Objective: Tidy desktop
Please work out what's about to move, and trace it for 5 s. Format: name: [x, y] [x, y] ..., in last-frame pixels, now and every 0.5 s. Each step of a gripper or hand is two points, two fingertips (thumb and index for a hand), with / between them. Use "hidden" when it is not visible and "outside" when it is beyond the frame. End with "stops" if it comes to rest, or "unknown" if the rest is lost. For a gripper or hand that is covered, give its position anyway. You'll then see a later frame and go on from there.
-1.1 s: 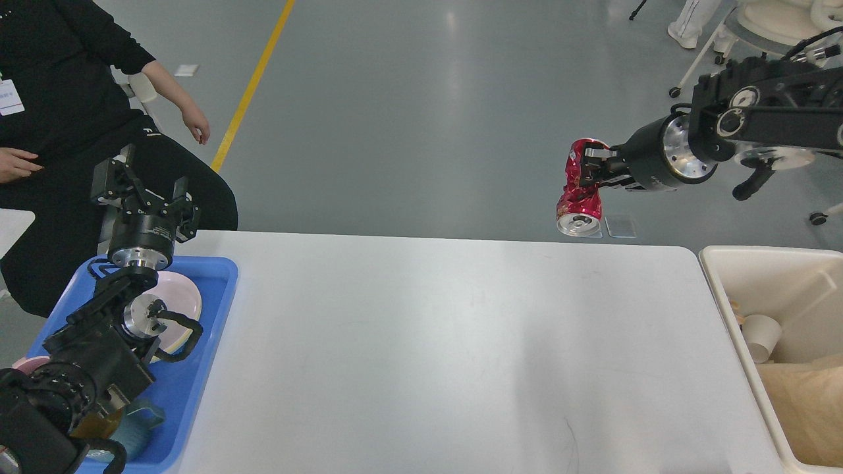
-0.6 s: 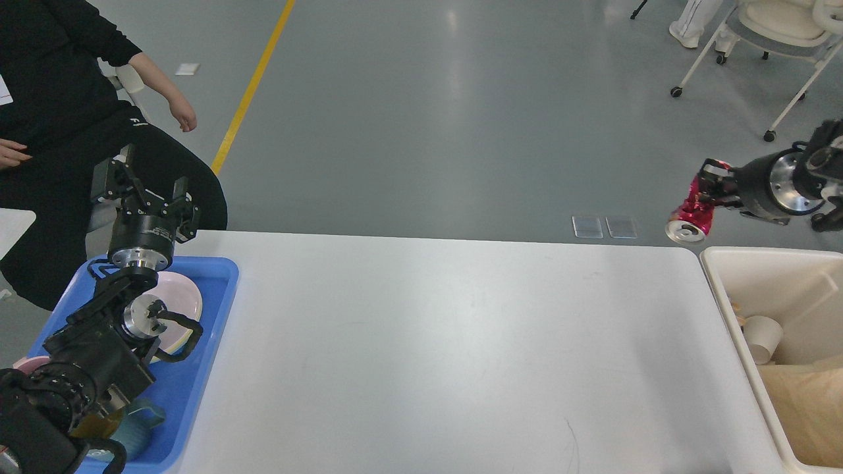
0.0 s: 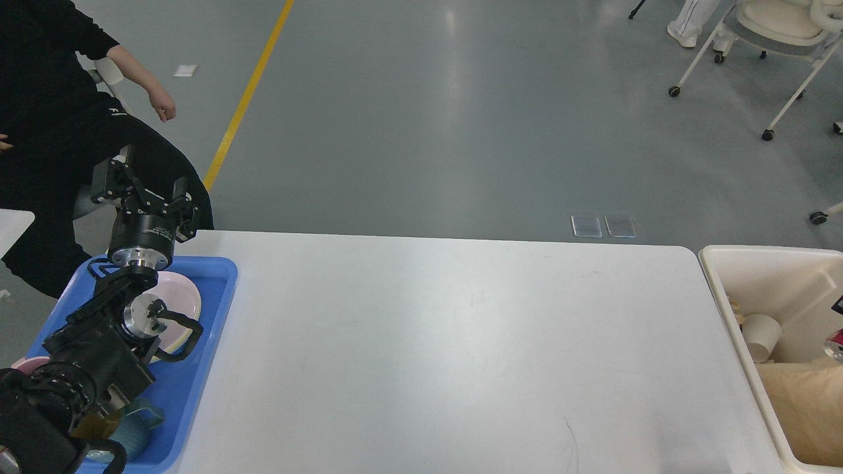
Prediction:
hand on the left: [7, 136]/[12, 146] [12, 138]/[18, 148] [26, 151]/[33, 161] [37, 159]/[42, 169] stops
hand on the right: [161, 117]/[166, 120] [171, 121]/[176, 126] [184, 129]/[190, 133] [200, 138]/[204, 143] [196, 136]/[200, 141] stops
robot's right gripper: outside outside [811, 305]/outside [723, 306]/[777, 335] [716, 278]/[759, 324] [762, 224]/[809, 270] [752, 286]/[787, 336] [714, 274]/[764, 310] [671, 280]/[729, 309] [733, 299]/[782, 343] [757, 362]/[803, 421]

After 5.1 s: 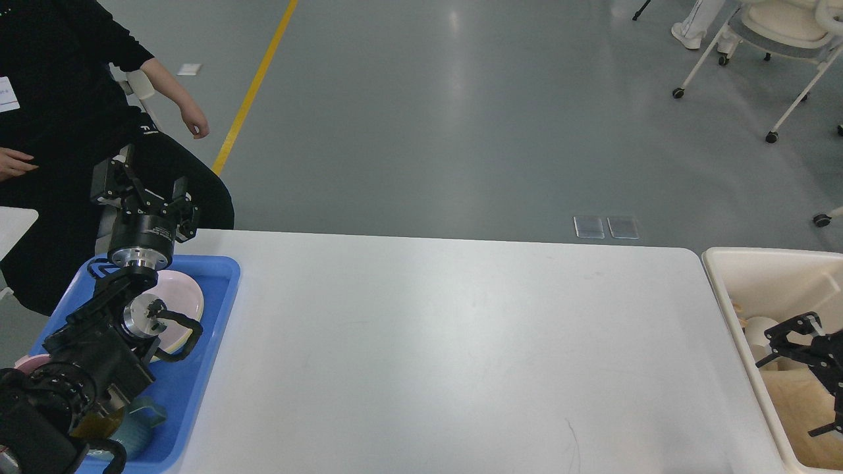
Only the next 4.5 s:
white paper cup: hidden hidden hidden hidden [707, 452] [686, 311] [708, 225] [819, 294] [762, 357] [765, 358]
hand on the right: [194, 134]/[199, 138] [191, 134]/[196, 138] [191, 134]/[196, 139] [191, 135]/[196, 140] [191, 136]/[197, 140] [192, 138]/[201, 143] [192, 133]/[197, 137] [191, 133]/[193, 141] [189, 127]/[191, 134] [120, 15]/[113, 37]
robot's right gripper: [756, 364]/[801, 425] [720, 440]/outside [711, 461]/outside outside [719, 447]/[719, 447] [693, 300]/[693, 300] [722, 210]/[722, 210] outside [832, 268]/outside [750, 80]/[709, 127]

